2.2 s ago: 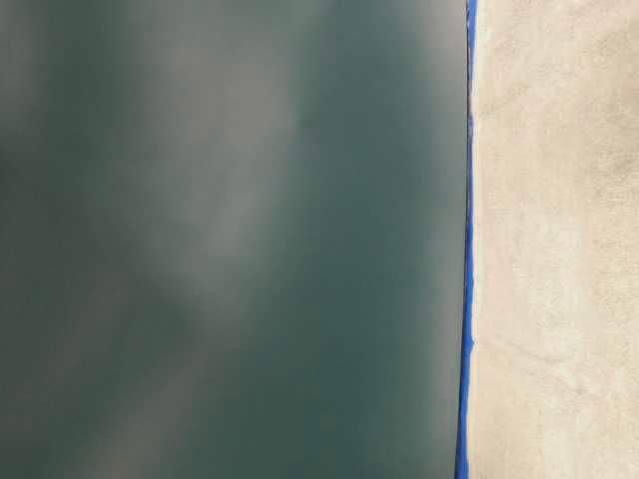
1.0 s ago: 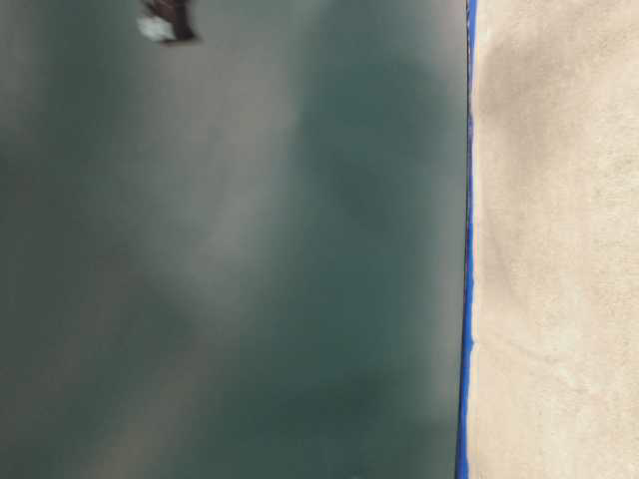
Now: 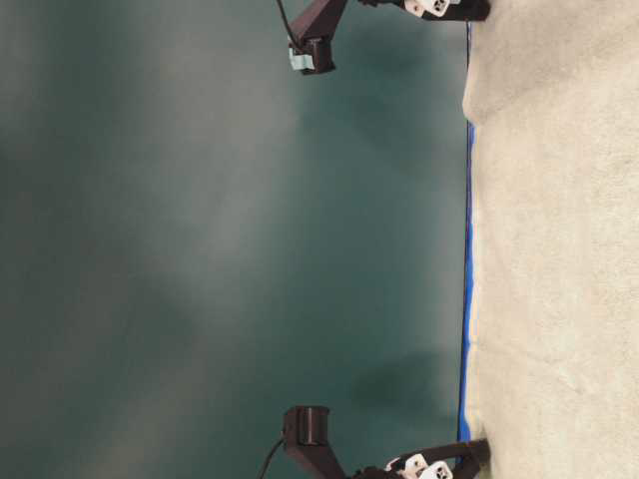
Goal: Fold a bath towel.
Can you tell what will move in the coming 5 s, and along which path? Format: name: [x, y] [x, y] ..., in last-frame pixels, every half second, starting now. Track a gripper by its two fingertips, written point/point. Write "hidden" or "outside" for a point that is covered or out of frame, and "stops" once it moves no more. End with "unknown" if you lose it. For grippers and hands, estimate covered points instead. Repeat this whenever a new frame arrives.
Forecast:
cream bath towel: [556, 239] [504, 244] [507, 241] [571, 239] [621, 236] [625, 230] [625, 230] [625, 230] [625, 230] [625, 230] [539, 228]
right gripper: [488, 12]/[486, 7] [391, 4]/[389, 0] outside outside outside outside outside outside outside outside outside
left gripper: [487, 444]/[489, 453] [357, 458]/[356, 465] outside outside outside outside outside outside outside outside outside

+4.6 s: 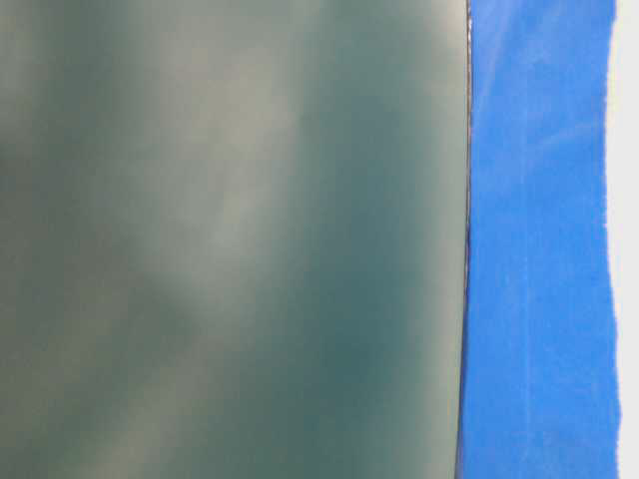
cream bath towel: [625, 230] [514, 228] [420, 233] [325, 239] [452, 220] [557, 202] [564, 200] [567, 200] [567, 200] [567, 200] [563, 192]
right gripper: outside outside outside outside outside [417, 127]/[420, 121] [420, 85]/[421, 78] [410, 22]/[408, 15] outside outside outside

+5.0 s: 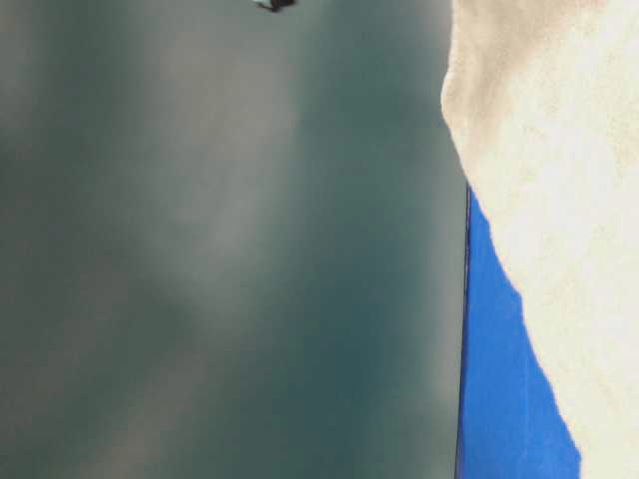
cream bath towel: [563, 192] [549, 190] [566, 245] [569, 254] [569, 254] [569, 254] [569, 254] [569, 254] [569, 254] [535, 254] [543, 231]
right gripper: outside [447, 62]/[448, 53] [610, 221]/[610, 211] [637, 252]/[637, 239] [442, 238]/[434, 195] [342, 131]/[345, 93] [363, 82]/[369, 58] [379, 42]/[385, 27] outside outside outside
left gripper: outside outside outside outside outside outside outside outside outside [434, 155]/[439, 168] [482, 64]/[491, 76]

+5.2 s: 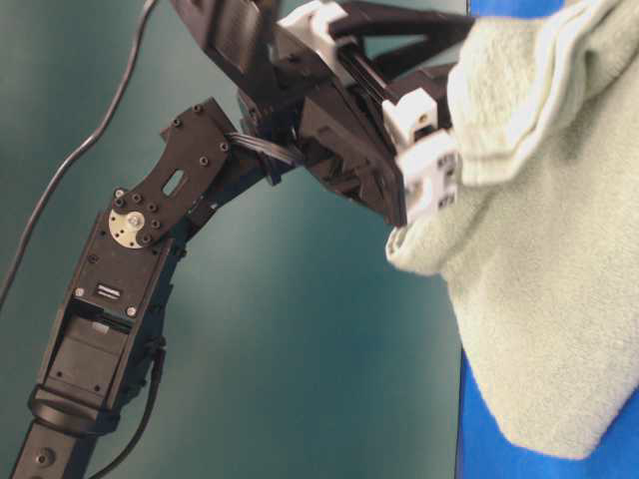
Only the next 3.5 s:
cream bath towel: [547, 222] [551, 212] [556, 234] stops
left gripper: [501, 28]/[511, 40] [487, 34]/[497, 42] [374, 93]/[383, 103] [176, 349]/[187, 358] outside outside outside outside

